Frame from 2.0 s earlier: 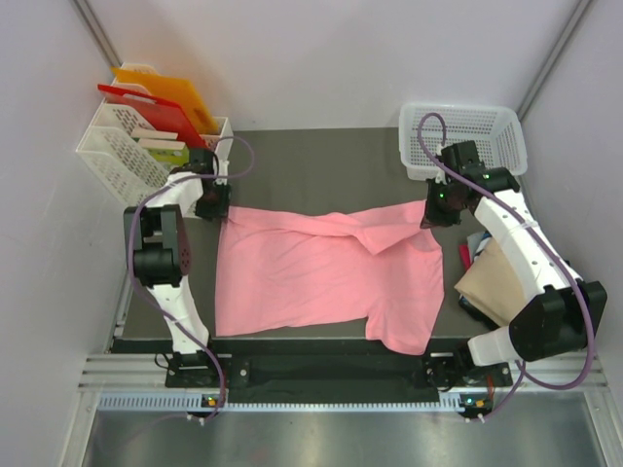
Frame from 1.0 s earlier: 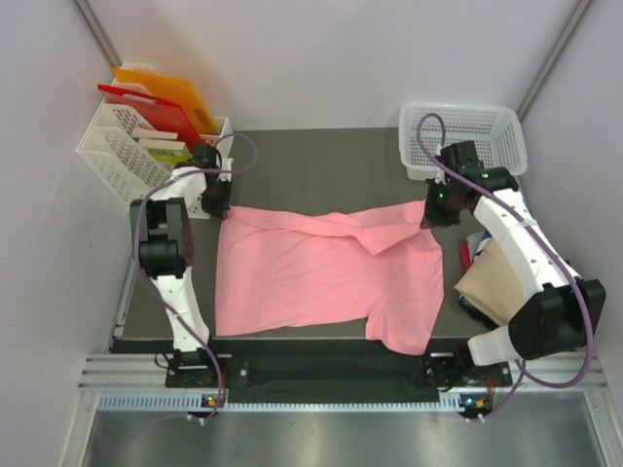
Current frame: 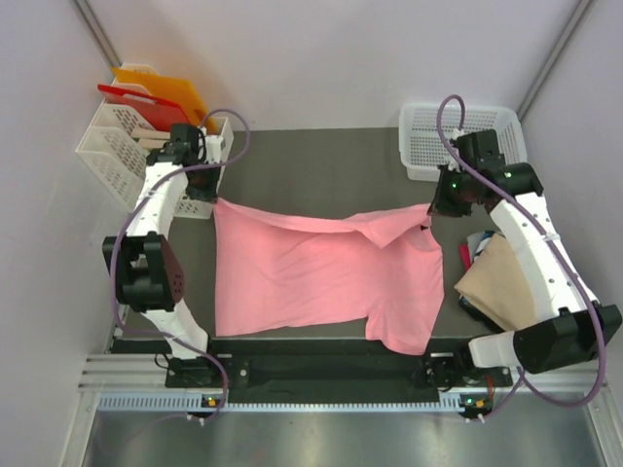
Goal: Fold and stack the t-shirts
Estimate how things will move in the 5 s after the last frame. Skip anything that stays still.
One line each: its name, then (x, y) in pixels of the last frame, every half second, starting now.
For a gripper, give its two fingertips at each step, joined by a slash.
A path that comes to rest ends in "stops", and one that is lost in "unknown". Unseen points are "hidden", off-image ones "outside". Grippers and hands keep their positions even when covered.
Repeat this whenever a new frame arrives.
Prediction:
pink t-shirt: (331, 271) (334, 277) (337, 278) (337, 278) (337, 278) (337, 278) (335, 277) (332, 274) (325, 274) (321, 270) (313, 259)
robot's left gripper: (215, 201)/(215, 201) (220, 234)/(220, 234) (208, 255)/(225, 259) (234, 237)/(248, 242) (235, 257)/(247, 262) (231, 255)/(243, 259) (226, 246)/(238, 251) (225, 246)/(236, 250) (218, 244)/(229, 248) (216, 242)/(227, 246) (210, 225)/(223, 230)
robot's right gripper: (431, 211)/(431, 211) (438, 241)/(438, 241) (430, 241)/(438, 242) (420, 229)/(425, 230) (415, 228)/(419, 229) (408, 211)/(412, 212) (408, 212)/(415, 213) (400, 203)/(411, 203) (403, 229)/(412, 230) (396, 221)/(404, 221) (396, 207)/(406, 208)

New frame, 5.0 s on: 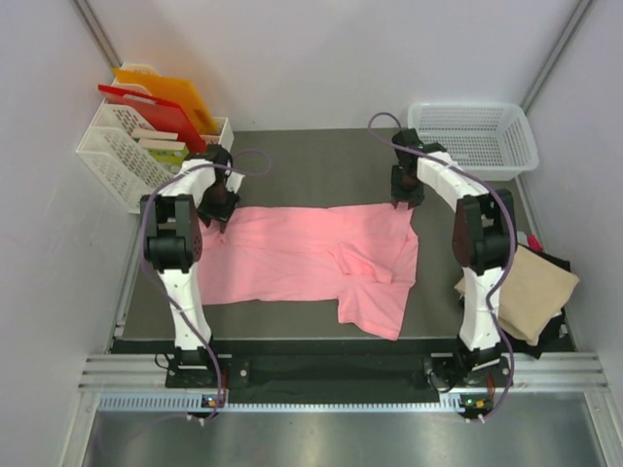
robot's left gripper: (210, 226)/(224, 231) (197, 263)/(216, 275) (189, 292)/(209, 303) (196, 290)/(215, 297) (197, 288)/(217, 293) (199, 282)/(219, 287) (196, 295)/(215, 301) (197, 295)/(215, 301) (199, 295)/(214, 301) (204, 298)/(205, 298) (205, 292)/(205, 292)
robot's right gripper: (396, 206)/(407, 207) (393, 239)/(410, 238) (394, 301)/(411, 300) (392, 333)/(407, 333) (385, 326)/(397, 327) (393, 329)/(408, 331) (391, 339)/(405, 341) (388, 337)/(402, 338) (392, 337)/(396, 338) (394, 332)/(395, 332) (405, 332)/(405, 332)

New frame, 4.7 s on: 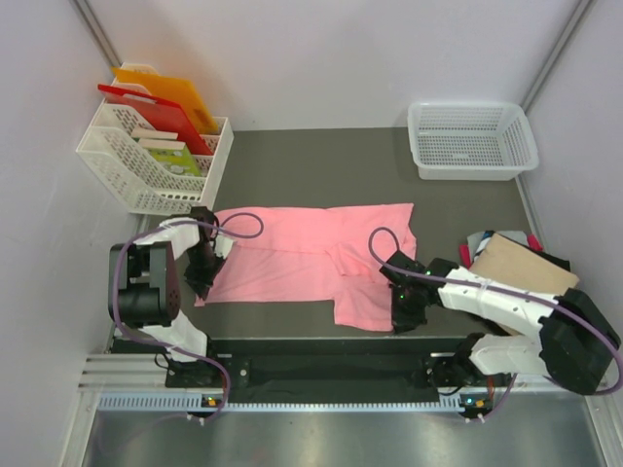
robot's left gripper: (205, 298)/(205, 298) (203, 292)/(203, 292) (198, 296)/(198, 296) (197, 272)/(197, 272) (202, 247)/(202, 247) (195, 224)/(211, 237) (212, 213)/(231, 233) (220, 251)/(238, 271) (200, 264)/(219, 281) (172, 267)/(196, 283) (200, 244)/(223, 250)
robot's right gripper: (395, 330)/(396, 330) (408, 333)/(409, 333) (416, 337)/(416, 337) (412, 316)/(412, 316) (416, 265)/(416, 265) (397, 227)/(397, 227) (389, 201)/(413, 202) (370, 269)/(391, 268) (385, 262)/(403, 263) (397, 263)/(414, 264) (399, 261)/(414, 261)

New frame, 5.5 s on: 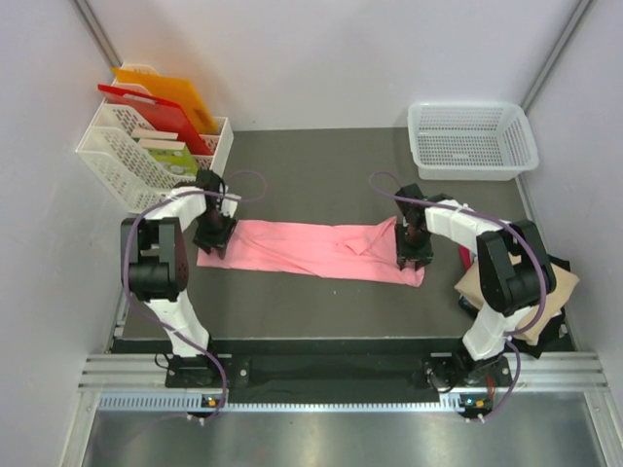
robot's left gripper: (211, 253)/(223, 256) (215, 261)/(215, 261) (207, 283)/(207, 283) (194, 261)/(207, 267) (216, 242)/(226, 247) (213, 258)/(221, 262) (196, 258)/(205, 262) (213, 244)/(222, 248) (215, 260)/(223, 264) (215, 261)/(223, 264) (215, 266)/(223, 269)
robot's right gripper: (403, 268)/(415, 268) (404, 268)/(415, 268) (407, 266)/(419, 266) (408, 264)/(419, 264) (409, 264)/(419, 264) (410, 263)/(420, 263) (420, 255)/(431, 255) (368, 226)/(380, 224) (350, 248)/(361, 247) (348, 255)/(360, 254) (351, 248)/(354, 248)

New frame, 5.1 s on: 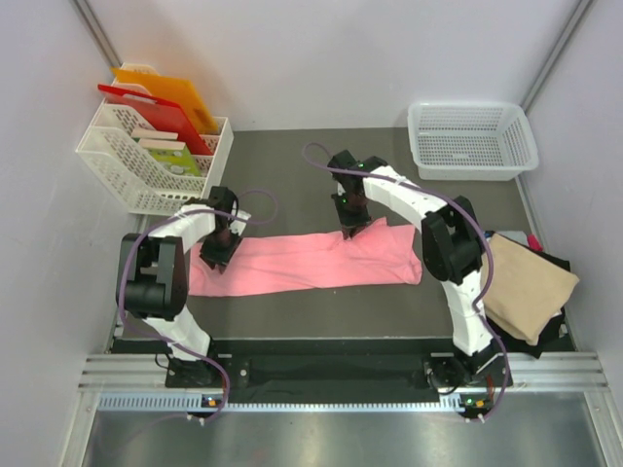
pink t-shirt: (306, 260) (307, 259) (307, 260) (304, 258) (300, 247) (304, 241) (311, 238) (314, 237) (313, 237) (312, 237) (311, 246)
robot's left gripper: (215, 268)/(223, 271) (215, 269)/(223, 272) (210, 274)/(218, 278) (210, 276)/(218, 280) (232, 291)/(239, 296) (247, 287)/(253, 292) (250, 275)/(256, 280) (211, 277)/(218, 281) (221, 278)/(228, 282) (227, 286)/(227, 286) (215, 302)/(216, 303)
robot's right gripper: (346, 238)/(350, 237) (346, 242)/(362, 239) (381, 260)/(393, 259) (381, 254)/(392, 253) (368, 215)/(377, 216) (365, 190)/(374, 191) (388, 206)/(405, 205) (364, 203)/(381, 201) (364, 212)/(378, 211) stops

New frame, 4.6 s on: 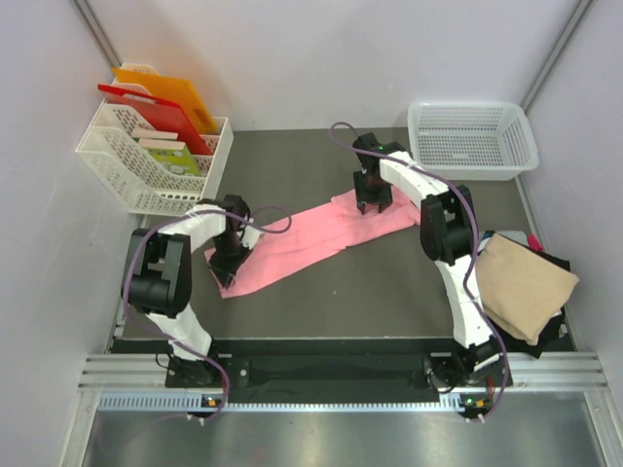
pink t-shirt: (312, 237) (311, 247) (311, 247) (311, 247) (310, 246) (304, 242) (308, 237) (313, 235) (314, 234) (311, 231) (322, 217)
robot's left gripper: (228, 287)/(228, 287) (206, 311)/(211, 315) (225, 261)/(231, 266) (240, 275)/(244, 279) (231, 282)/(235, 285) (247, 278)/(251, 281) (265, 282)/(268, 284) (275, 260)/(279, 262) (249, 289)/(253, 291) (249, 278)/(252, 281) (271, 266)/(274, 268)
robot's right gripper: (364, 212)/(379, 211) (365, 212)/(379, 211) (365, 211)/(379, 210) (374, 196)/(390, 196) (384, 213)/(399, 213) (366, 185)/(379, 187) (363, 153)/(372, 157) (356, 164)/(366, 168) (336, 207)/(345, 209) (339, 190)/(347, 192) (356, 173)/(364, 175)

